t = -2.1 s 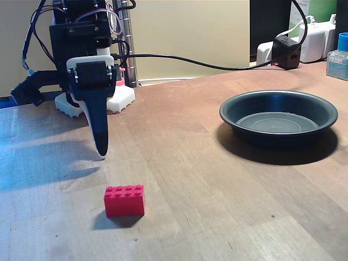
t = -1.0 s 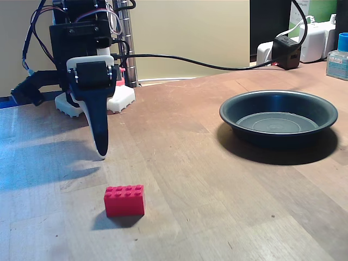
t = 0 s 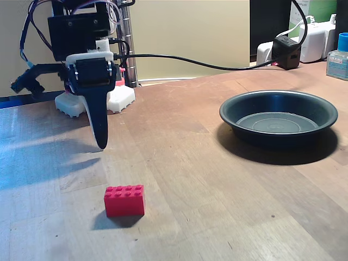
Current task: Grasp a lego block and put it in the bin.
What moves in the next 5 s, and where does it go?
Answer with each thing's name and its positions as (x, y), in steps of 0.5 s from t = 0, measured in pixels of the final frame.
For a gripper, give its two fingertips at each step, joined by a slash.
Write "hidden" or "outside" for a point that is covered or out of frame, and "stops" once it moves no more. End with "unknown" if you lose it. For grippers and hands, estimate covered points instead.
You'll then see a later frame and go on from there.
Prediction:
red lego block: (125, 201) (125, 201) (125, 201) (125, 201) (125, 201) (125, 201) (125, 201) (126, 194) (127, 184) (129, 151) (132, 119)
black and white gripper: (102, 148)/(102, 147) (96, 107)/(96, 106) (97, 110)/(96, 107) (106, 130)/(103, 122) (125, 156)/(118, 142) (128, 179)/(119, 160) (131, 202)/(120, 179) (129, 211)/(119, 195) (127, 198)/(120, 188) (129, 165)/(122, 156) (132, 131)/(125, 123)

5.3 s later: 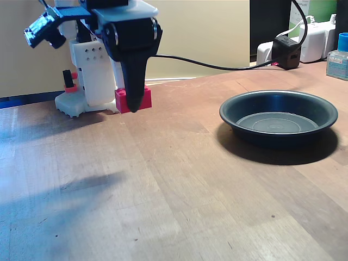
red lego block: (133, 99) (171, 93) (209, 87) (245, 84) (272, 94) (260, 117) (256, 122) stops
black and white gripper: (134, 111)/(126, 103) (171, 104)/(164, 97) (208, 97)/(202, 91) (244, 93)/(237, 88) (271, 104)/(264, 97) (262, 108)/(253, 100) (250, 100)/(242, 92) (229, 76)/(224, 71) (158, 76)/(155, 74) (105, 83)/(104, 82) (98, 118)/(97, 118)

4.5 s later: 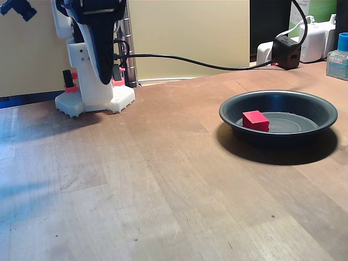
black and white gripper: (105, 83)/(104, 82) (98, 118)/(97, 118) (98, 145)/(98, 144) (93, 146)/(93, 146) (87, 147)/(88, 148) (82, 148)/(84, 151) (82, 148)/(84, 151) (91, 148)/(92, 150) (93, 147)/(94, 150) stops

